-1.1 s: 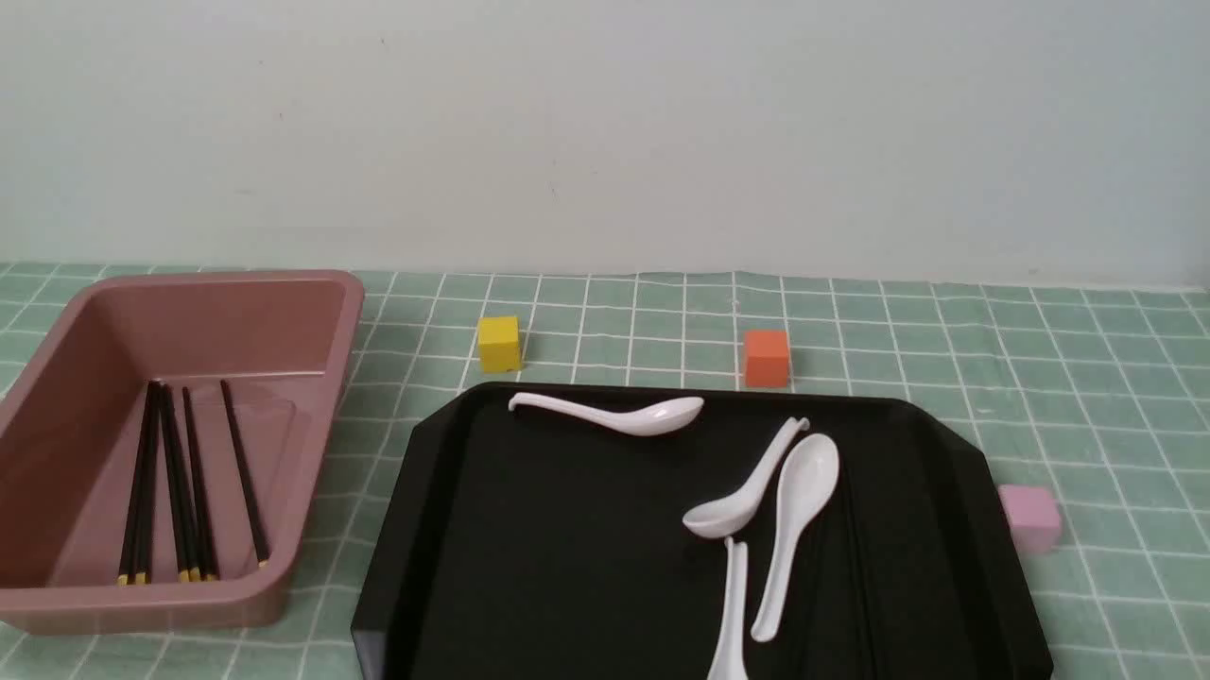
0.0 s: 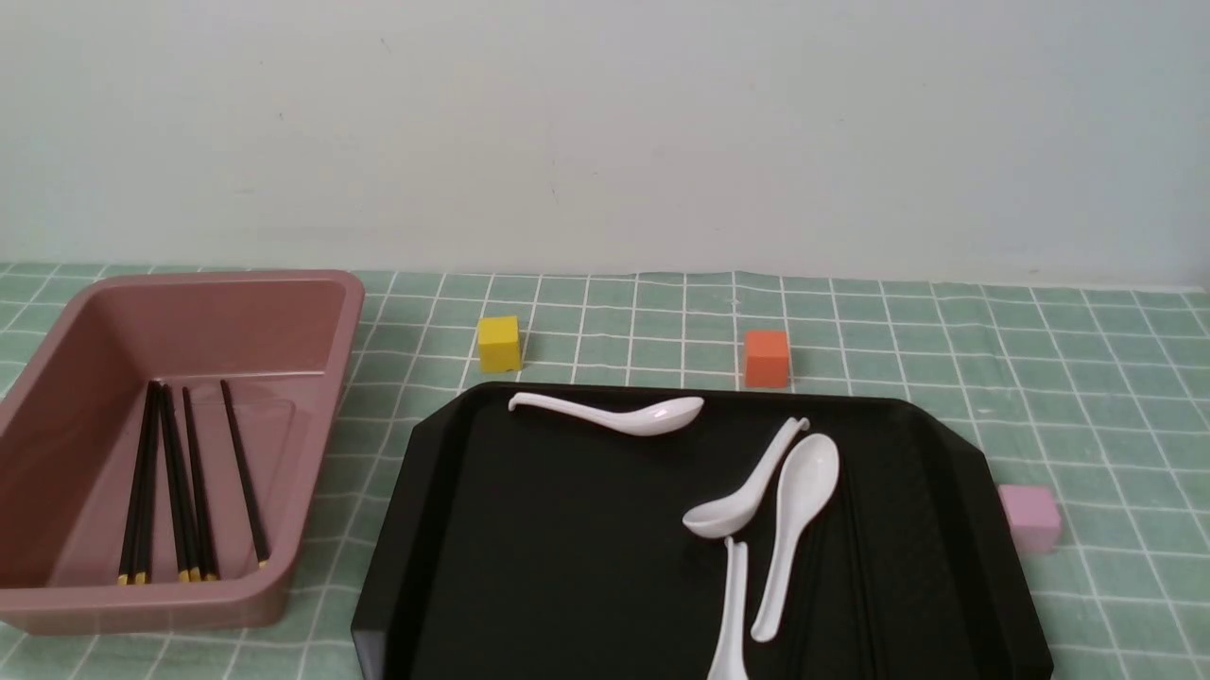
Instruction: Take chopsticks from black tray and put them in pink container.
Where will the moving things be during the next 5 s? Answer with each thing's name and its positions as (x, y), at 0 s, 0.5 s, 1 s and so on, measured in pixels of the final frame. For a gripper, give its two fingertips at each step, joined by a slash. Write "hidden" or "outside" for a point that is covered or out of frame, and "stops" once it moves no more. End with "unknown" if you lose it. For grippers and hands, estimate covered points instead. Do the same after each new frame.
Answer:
pair of black chopsticks: (817, 572) (817, 572) (817, 572) (817, 572) (817, 572) hidden hidden hidden (778, 477) (325, 322) (198, 381)
robot's right gripper: outside outside outside (1132, 647)/(1132, 647) outside (766, 656)/(825, 663) (776, 667)/(824, 673) (810, 674)/(830, 675) (832, 571)/(855, 574) (289, 417)/(311, 416) (167, 439)/(192, 432)

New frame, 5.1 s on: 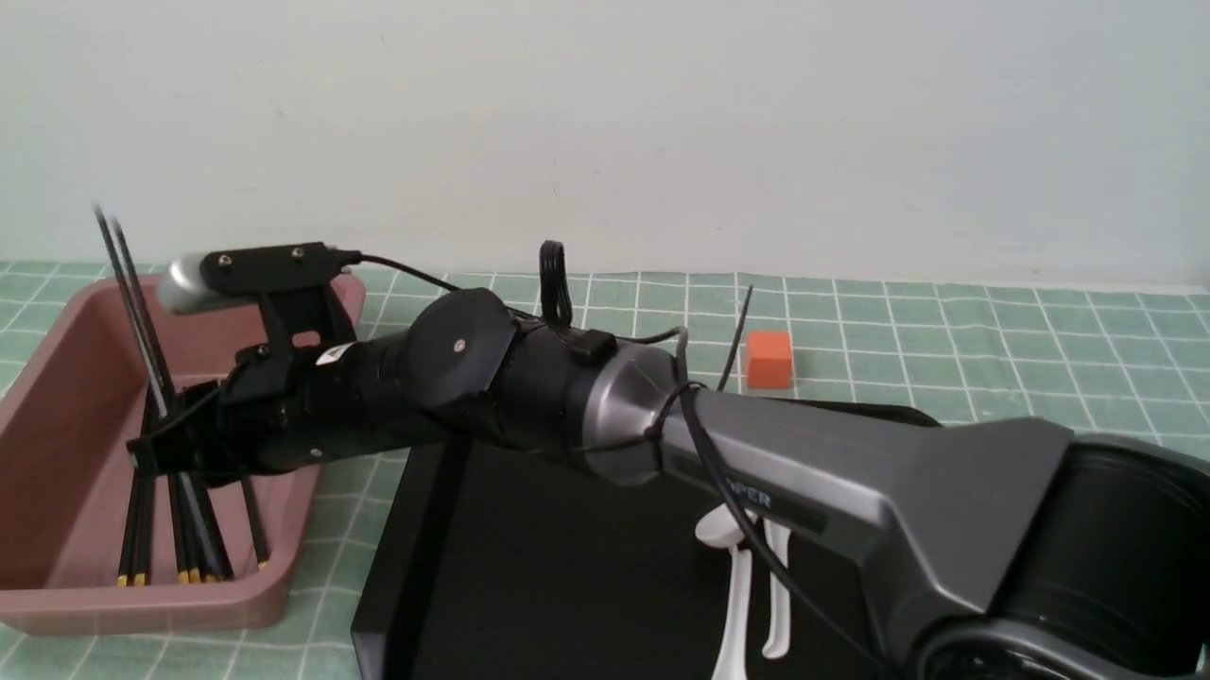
pair of black chopsticks: (164, 397) (217, 474) stops
robot's right gripper: (156, 443)/(195, 432) (234, 413)/(258, 396) (783, 161)/(783, 160) (1148, 583)/(1149, 581) outside outside outside outside stops

